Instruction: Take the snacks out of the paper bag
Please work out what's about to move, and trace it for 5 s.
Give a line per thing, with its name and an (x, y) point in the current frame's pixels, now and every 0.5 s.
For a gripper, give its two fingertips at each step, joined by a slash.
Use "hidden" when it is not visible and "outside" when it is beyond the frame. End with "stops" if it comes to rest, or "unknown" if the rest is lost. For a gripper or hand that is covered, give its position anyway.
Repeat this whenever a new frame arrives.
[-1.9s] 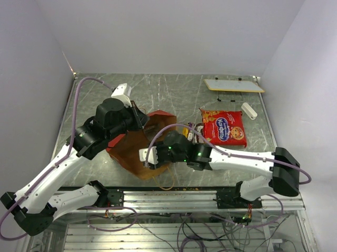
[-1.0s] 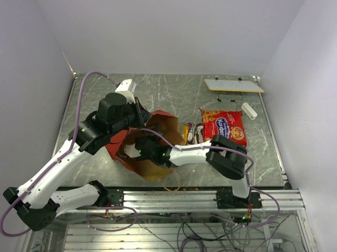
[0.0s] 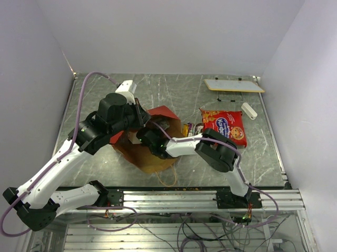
red paper bag: (147, 139) (147, 138) (147, 137) (148, 135) (151, 133) (152, 131) (151, 136) (152, 137) (153, 137) (152, 136) (150, 137)
left gripper: (150, 116)/(148, 119) (150, 116)/(147, 119) (150, 115)/(147, 118) (150, 115)/(148, 118) (151, 115)/(149, 119) (152, 115)/(149, 119) (152, 115)/(149, 118) (154, 114)/(152, 117) (158, 113)/(156, 116) stops
right gripper: (130, 139)/(135, 130) (131, 144)/(132, 134) (132, 134)/(138, 125) (133, 133)/(139, 124) (134, 138)/(139, 127) (133, 140)/(138, 129) (132, 141)/(137, 131) (142, 152)/(147, 143) (147, 147)/(154, 139) (149, 154)/(153, 145) (141, 147)/(146, 137)

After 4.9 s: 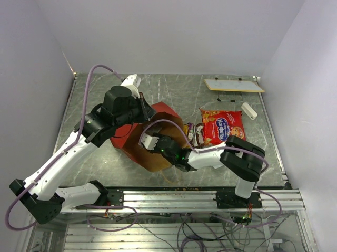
red paper bag: (150, 137) (150, 137) (149, 134) (149, 131) (147, 132) (146, 133) (144, 133) (148, 126) (132, 127) (134, 127) (137, 127)
small silver snack packet: hidden hidden hidden hidden hidden hidden (156, 128) (186, 79) hidden hidden hidden
left gripper: (155, 112)/(153, 115) (157, 112)/(155, 115) (157, 112)/(155, 115) (153, 112)/(151, 115) (147, 112)/(145, 115) (147, 112)/(144, 115) (146, 112)/(144, 115) (144, 89)/(142, 92) (122, 107)/(120, 110) (124, 106)/(115, 111) (124, 98)/(112, 105)
right gripper: (142, 147)/(147, 138) (135, 145)/(141, 134) (132, 135)/(139, 126) (132, 130)/(138, 122) (134, 133)/(136, 129) (141, 141)/(142, 138) (155, 131)/(157, 128) (186, 85)/(189, 83) (190, 87)/(192, 85) (188, 112)/(191, 111) (189, 130)/(192, 129)

